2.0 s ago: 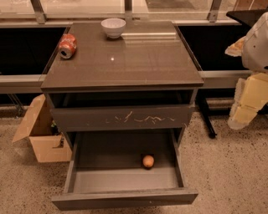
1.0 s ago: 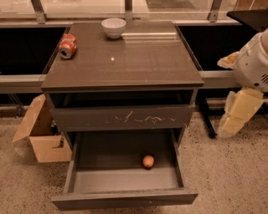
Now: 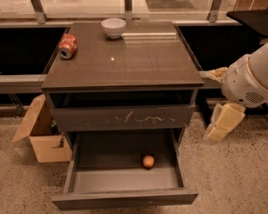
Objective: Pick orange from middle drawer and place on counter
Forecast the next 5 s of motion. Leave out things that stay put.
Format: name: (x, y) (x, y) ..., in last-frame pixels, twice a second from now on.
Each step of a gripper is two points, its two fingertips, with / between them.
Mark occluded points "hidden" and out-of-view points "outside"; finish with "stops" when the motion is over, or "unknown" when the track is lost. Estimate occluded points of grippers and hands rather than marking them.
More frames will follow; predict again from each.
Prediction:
robot gripper: (205, 75)/(207, 141) (195, 88)/(198, 150) (186, 100)/(189, 158) (180, 107)/(184, 161) (179, 110)/(183, 163) (175, 118)/(177, 169) (170, 127)/(173, 173) (166, 132)/(169, 176) (162, 134)/(165, 176) (162, 139)/(162, 178) (162, 141)/(160, 178)

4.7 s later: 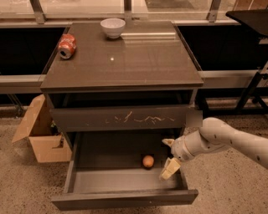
orange: (148, 161) (148, 161) (148, 161) (148, 161) (148, 161) (148, 161) (148, 161) (149, 160) (155, 155) (155, 155) (156, 153)
robot gripper: (162, 140)/(161, 179) (162, 141)/(159, 177) (162, 141)/(156, 175) (156, 140)/(153, 175) (154, 141)/(152, 176) (150, 144)/(151, 177) (146, 149)/(147, 175) (146, 153)/(146, 167) (150, 148)/(151, 163) (150, 147)/(151, 162) (151, 145)/(152, 161)

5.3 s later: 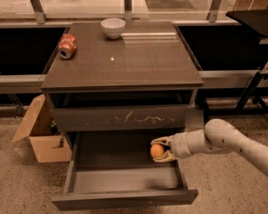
orange: (157, 151) (159, 147) (161, 138) (164, 125) (165, 118) (167, 108) (171, 86) (169, 84) (167, 76) (168, 60) (168, 54)
robot gripper: (151, 143)/(154, 160) (152, 138)/(155, 156) (155, 129)/(158, 148) (157, 116)/(161, 135) (158, 109)/(162, 128) (159, 99)/(163, 119) (163, 77)/(167, 97) (161, 74)/(164, 95) (159, 66)/(162, 87) (162, 50)/(164, 71) (162, 43)/(162, 64)

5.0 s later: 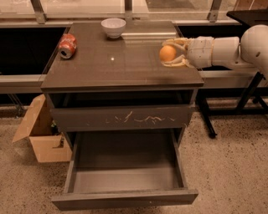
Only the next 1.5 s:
robot gripper: (162, 43)/(162, 64) (163, 45)/(160, 63) (162, 48)/(158, 63) (163, 49)/(159, 63)

